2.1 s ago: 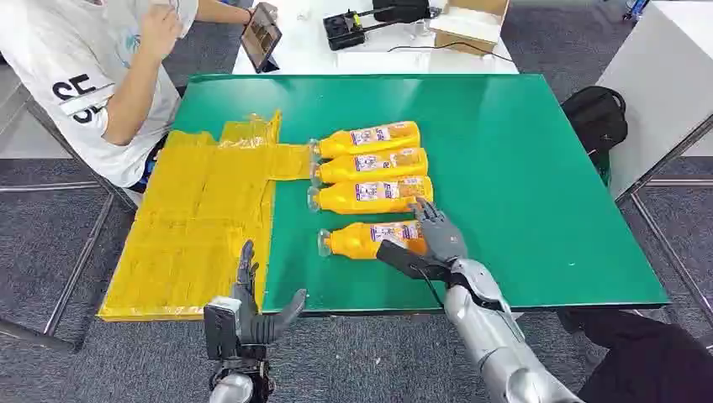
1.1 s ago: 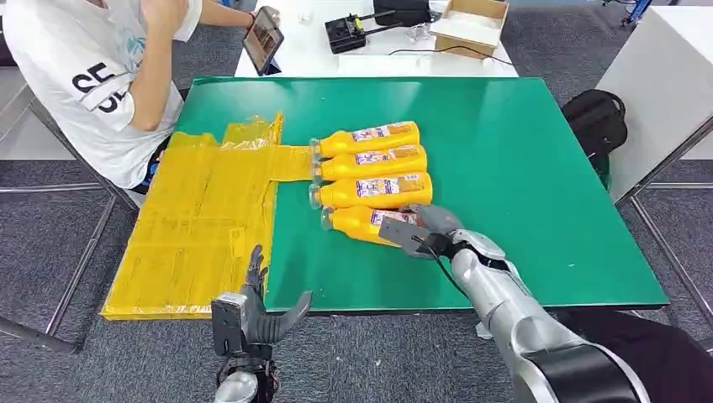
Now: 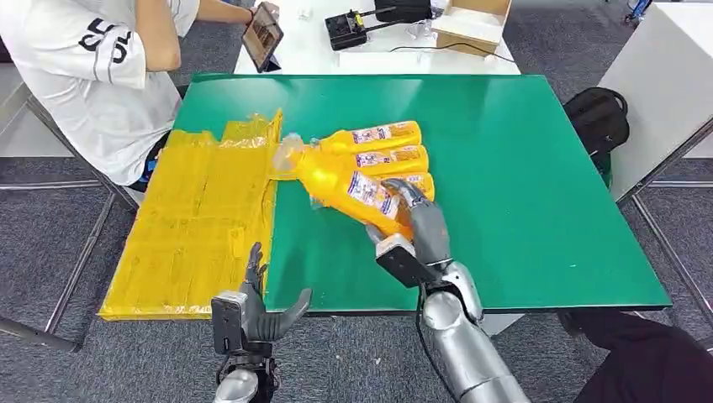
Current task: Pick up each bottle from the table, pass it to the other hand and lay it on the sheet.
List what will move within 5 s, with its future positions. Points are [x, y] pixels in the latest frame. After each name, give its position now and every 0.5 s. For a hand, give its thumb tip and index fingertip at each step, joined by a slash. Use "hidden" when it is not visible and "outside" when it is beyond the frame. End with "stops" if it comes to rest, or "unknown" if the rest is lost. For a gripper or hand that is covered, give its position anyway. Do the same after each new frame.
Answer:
orange detergent bottle: [348, 191] [338, 203] [329, 215] [328, 223] [331, 229] [335, 233] [328, 248] [309, 263] [293, 264] [283, 266] [281, 264]
orange detergent bottle: [373, 191] [373, 191] [373, 191] [373, 191] [373, 191] [373, 191] [373, 191] [373, 191] [377, 200] [399, 243] [403, 252]
left robot hand: [308, 291]/[257, 244] [309, 285]/[262, 235] [311, 279]/[267, 225] [312, 275]/[269, 220] [313, 274]/[269, 219] [313, 274]/[270, 218] [314, 274]/[269, 221] [316, 276]/[269, 227] [319, 278]/[277, 224] [318, 279]/[279, 225] [315, 274]/[281, 223]
right robot hand: [371, 228]/[384, 181] [362, 243]/[381, 194] [353, 257]/[378, 206] [349, 266]/[375, 215] [347, 272]/[374, 223] [350, 276]/[375, 228] [343, 290]/[364, 244] [330, 303]/[345, 256] [319, 305]/[334, 255] [312, 309]/[325, 258] [308, 307]/[320, 255]
human hand on the left: outside outside outside outside outside outside outside [216, 69]/[235, 77] [342, 186]/[353, 212] [360, 227]/[370, 251] [307, 185]/[316, 204]

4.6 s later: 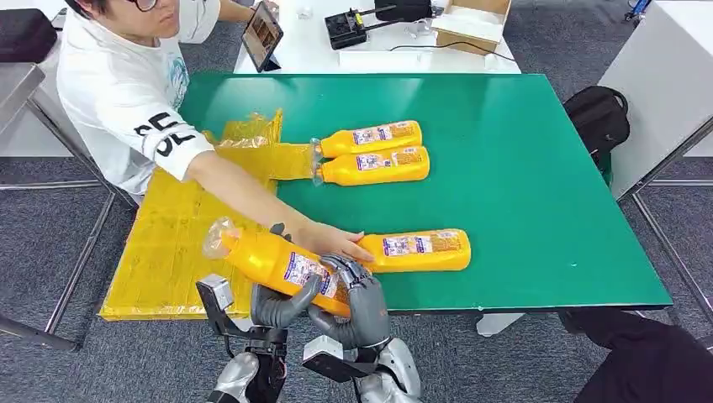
orange detergent bottle: [281, 266] [281, 263] [281, 261] [281, 258] [257, 229] [233, 201] [209, 184] [196, 181] [200, 201] [204, 220] [206, 229]
left robot hand: [317, 279]/[280, 225] [314, 272]/[281, 223] [311, 265]/[282, 221] [308, 258]/[283, 219] [288, 228]/[259, 201] [266, 204]/[236, 180] [229, 206]/[214, 153] [210, 213]/[205, 146] [219, 227]/[217, 171] [227, 241]/[228, 195] [234, 245]/[232, 205]
right robot hand: [311, 310]/[323, 258] [307, 307]/[319, 254] [303, 304]/[316, 249] [299, 301]/[312, 245] [299, 299]/[302, 236] [304, 294]/[301, 223] [332, 275]/[336, 199] [351, 264]/[360, 183] [355, 266]/[365, 182] [360, 269]/[371, 181] [363, 269]/[373, 181]
human hand on the left: [363, 235]/[373, 258] [293, 173]/[302, 190] [222, 111]/[231, 122] [152, 49]/[160, 55] [153, 51]/[162, 57] stops
second person's hand: outside outside outside outside outside [689, 386]/[665, 389] [655, 359]/[628, 352] [630, 346]/[600, 332] [617, 354]/[587, 339] [604, 362]/[574, 346] [605, 366]/[574, 349]

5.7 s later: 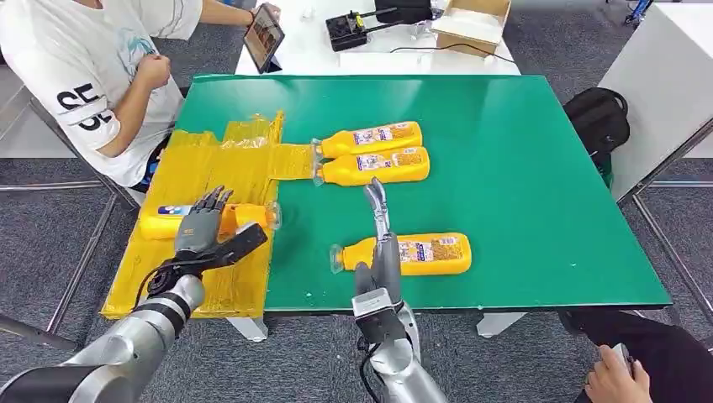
orange detergent bottle: [207, 222] [207, 224] [207, 228] [207, 232] [210, 207] [218, 138] [219, 125] stops
orange detergent bottle: [403, 255] [403, 255] [403, 255] [403, 255] [403, 255] [403, 255] [403, 250] [403, 249] [404, 246] [405, 242] [407, 238]
left robot hand: [243, 232]/[222, 187] [266, 232]/[243, 180] [245, 198]/[209, 157] [225, 177]/[171, 142] [229, 191]/[160, 151] [241, 215]/[166, 170] [248, 219]/[171, 174] [260, 223]/[188, 175] [270, 227]/[201, 178] [279, 231]/[213, 181] [287, 235]/[225, 184]
right robot hand: [361, 265]/[369, 185] [367, 260]/[372, 189] [361, 263]/[367, 193] [350, 260]/[367, 190] [353, 253]/[380, 186] [386, 256]/[396, 199] [394, 261]/[395, 210] [400, 269]/[396, 212] [402, 267]/[399, 215] [402, 262]/[401, 218] [403, 257]/[403, 220]
human hand on the left: [158, 56]/[168, 61] [158, 58]/[168, 63] [158, 57]/[168, 62] [169, 86]/[180, 93] [185, 134]/[201, 134] [179, 139]/[201, 118] [180, 74]/[194, 74] [160, 56]/[172, 70] [155, 58]/[168, 74] [156, 61]/[169, 77] [157, 65]/[170, 80]
second person's hand: [637, 363]/[603, 347] [682, 362]/[651, 337] [703, 375]/[687, 354] [711, 384]/[707, 369] outside outside outside outside outside outside outside

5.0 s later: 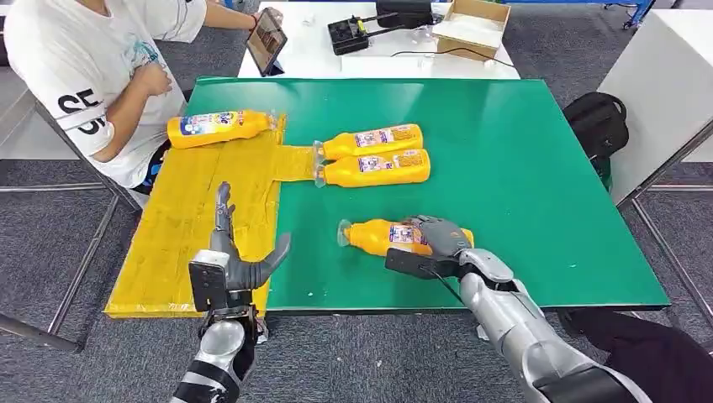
orange detergent bottle: [407, 238] [407, 238] [407, 238] [370, 204] [435, 182] [423, 191] [356, 232] [336, 244] [321, 233] [305, 222] [293, 218]
orange detergent bottle: [373, 167] [373, 167] [373, 167] [373, 167] [373, 167] [373, 167] [373, 167] [385, 173] [397, 223] [401, 251] [397, 249]
left robot hand: [287, 235]/[225, 184] [287, 235]/[225, 184] [287, 235]/[225, 184] [293, 242]/[232, 189] [293, 245]/[234, 196] [304, 252]/[257, 193] [311, 255]/[270, 191] [324, 266]/[284, 207] [337, 270]/[297, 215] [342, 267]/[303, 217] [337, 258]/[298, 209]
right robot hand: [403, 257]/[403, 220] [403, 257]/[403, 220] [403, 257]/[403, 220] [381, 238]/[392, 190] [426, 219]/[460, 174] [418, 229]/[451, 180] [363, 269]/[383, 217] [344, 283]/[361, 228] [330, 271]/[346, 216] [317, 260]/[332, 207] [306, 256]/[322, 204]
human hand on the left: [157, 65]/[170, 80] [157, 67]/[170, 82] [158, 67]/[172, 82] [159, 63]/[173, 78] [157, 63]/[171, 77] [157, 62]/[170, 77] [256, 67]/[270, 71] [348, 175]/[352, 189] [332, 213]/[343, 230] [303, 185]/[317, 199] [251, 115]/[262, 122]

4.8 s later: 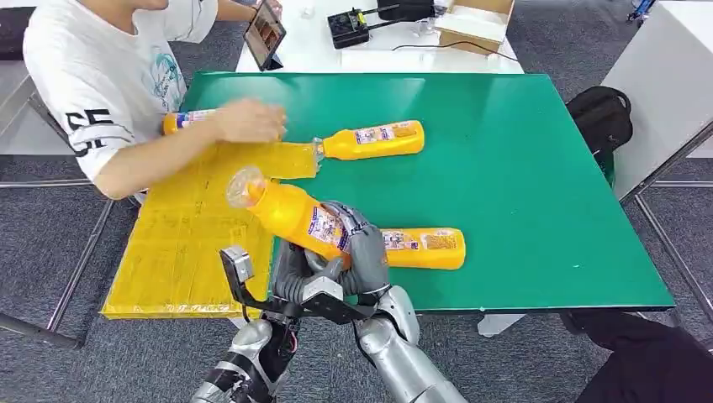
orange detergent bottle: [295, 217] [290, 220] [284, 224] [275, 228] [268, 232] [267, 234] [254, 222] [231, 201] [219, 200] [210, 203] [200, 206]
left robot hand: [338, 259]/[299, 212] [335, 257]/[298, 205] [332, 255]/[297, 201] [324, 255]/[293, 203] [316, 251]/[289, 208] [313, 249]/[291, 210] [296, 233]/[276, 197] [269, 207]/[247, 179] [254, 206]/[236, 173] [243, 212]/[230, 169] [232, 217]/[223, 166]
right robot hand: [309, 255]/[324, 203] [303, 257]/[318, 207] [297, 260]/[311, 211] [289, 265]/[301, 214] [284, 268]/[295, 217] [284, 275]/[295, 212] [289, 275]/[304, 200] [294, 269]/[318, 187] [316, 260]/[333, 178] [341, 250]/[347, 170] [367, 239]/[362, 161]
human hand on the left: [274, 109]/[286, 117] [216, 123]/[226, 130] [169, 134]/[178, 140] stops

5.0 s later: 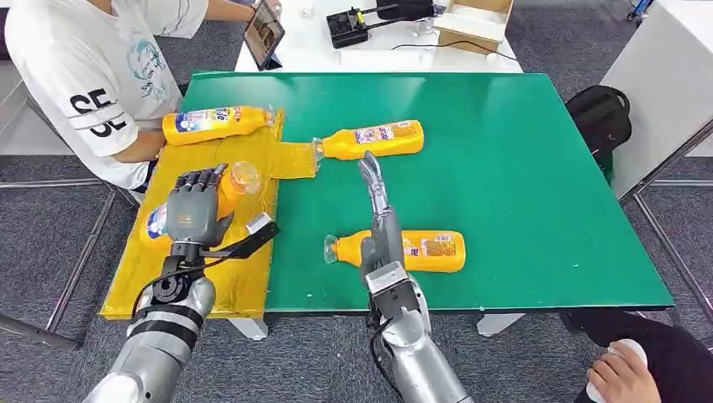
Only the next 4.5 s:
orange detergent bottle: [200, 206] [206, 221] [209, 234] [212, 238] [217, 233] stops
left robot hand: [232, 217]/[223, 166] [238, 232]/[238, 185] [242, 248]/[250, 206] [252, 252]/[255, 210] [268, 247]/[260, 194] [279, 237]/[258, 180] [263, 209]/[223, 161] [235, 182]/[177, 144] [232, 180]/[171, 141] [230, 179]/[166, 139]
right robot hand: [367, 239]/[362, 161] [366, 238]/[362, 161] [362, 238]/[357, 163] [357, 238]/[350, 167] [354, 238]/[345, 168] [352, 237]/[342, 170] [352, 236]/[343, 171] [349, 237]/[342, 174] [341, 240]/[340, 178] [335, 243]/[339, 180]
human hand on the left: [169, 134]/[178, 140] [169, 134]/[178, 140] [169, 134]/[178, 140] [170, 134]/[179, 141] [172, 135]/[181, 142] [173, 135]/[182, 142] [172, 135]/[180, 141] [169, 151]/[174, 161] [162, 191]/[159, 210] [156, 223]/[147, 249]
second person's hand: [643, 362]/[613, 344] [627, 365]/[598, 349] [621, 366]/[591, 349] [640, 368]/[607, 348] [682, 373]/[646, 351] [707, 378]/[672, 348] [707, 382]/[679, 346] [706, 384]/[684, 355] outside outside

